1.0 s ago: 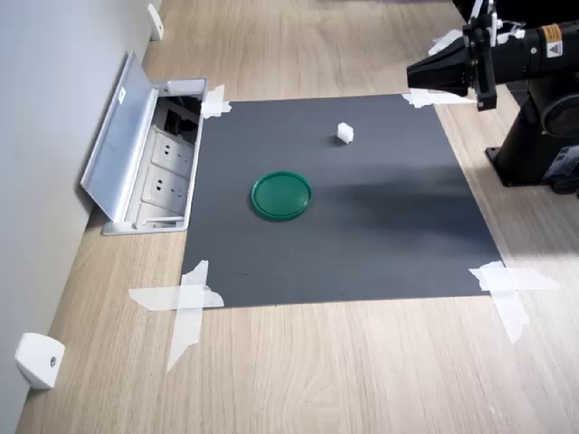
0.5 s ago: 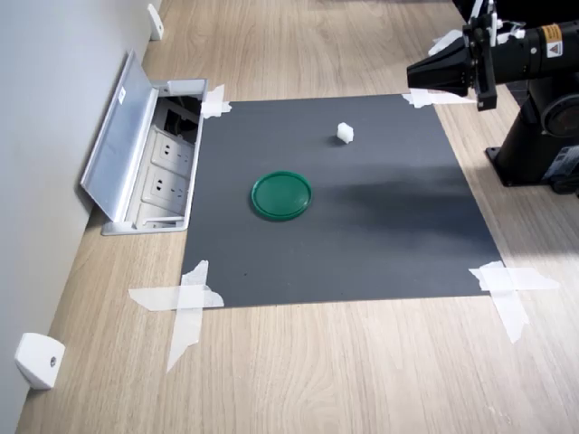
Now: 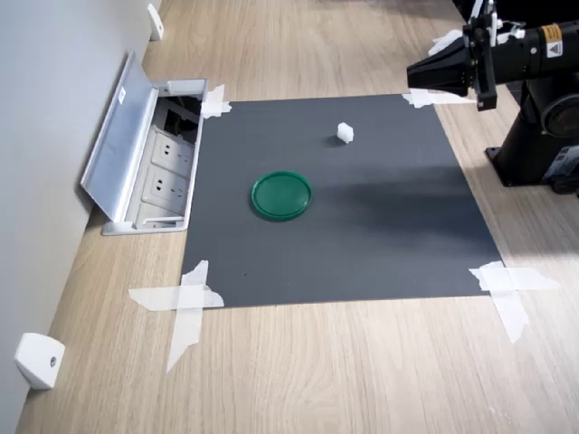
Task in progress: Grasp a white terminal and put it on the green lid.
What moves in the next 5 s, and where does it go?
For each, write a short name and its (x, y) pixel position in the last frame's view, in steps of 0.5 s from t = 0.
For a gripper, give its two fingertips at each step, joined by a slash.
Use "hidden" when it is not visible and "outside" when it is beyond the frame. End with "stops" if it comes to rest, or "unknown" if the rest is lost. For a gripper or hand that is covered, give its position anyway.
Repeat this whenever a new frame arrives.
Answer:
white terminal block: (345, 133) (345, 133) (345, 133) (345, 133) (345, 133) (345, 133) (345, 133) (345, 133) (340, 133) (322, 144) (291, 172)
black robot gripper: (408, 79)/(408, 76) (408, 76)/(408, 73) (410, 58)/(410, 55) (399, 61)/(397, 59) (385, 80)/(383, 77) (390, 106)/(366, 84) (362, 132)/(343, 108) (353, 144)/(337, 126) (345, 144)/(334, 133) (328, 156)/(316, 144) (298, 183)/(285, 171)

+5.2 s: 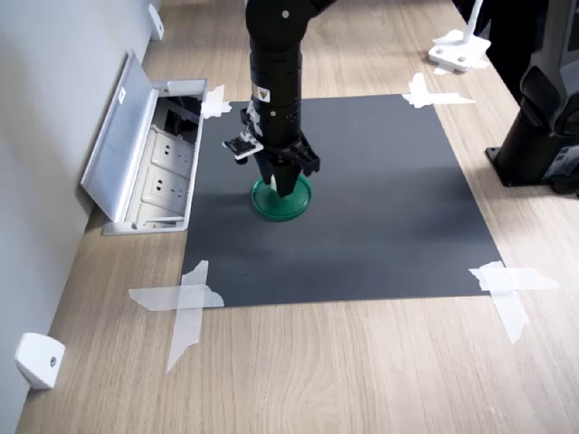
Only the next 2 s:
black robot gripper: (286, 194)/(272, 182) (290, 197)/(271, 180) (290, 158)/(276, 145) (324, 71)/(320, 66) (383, 65)/(381, 61)

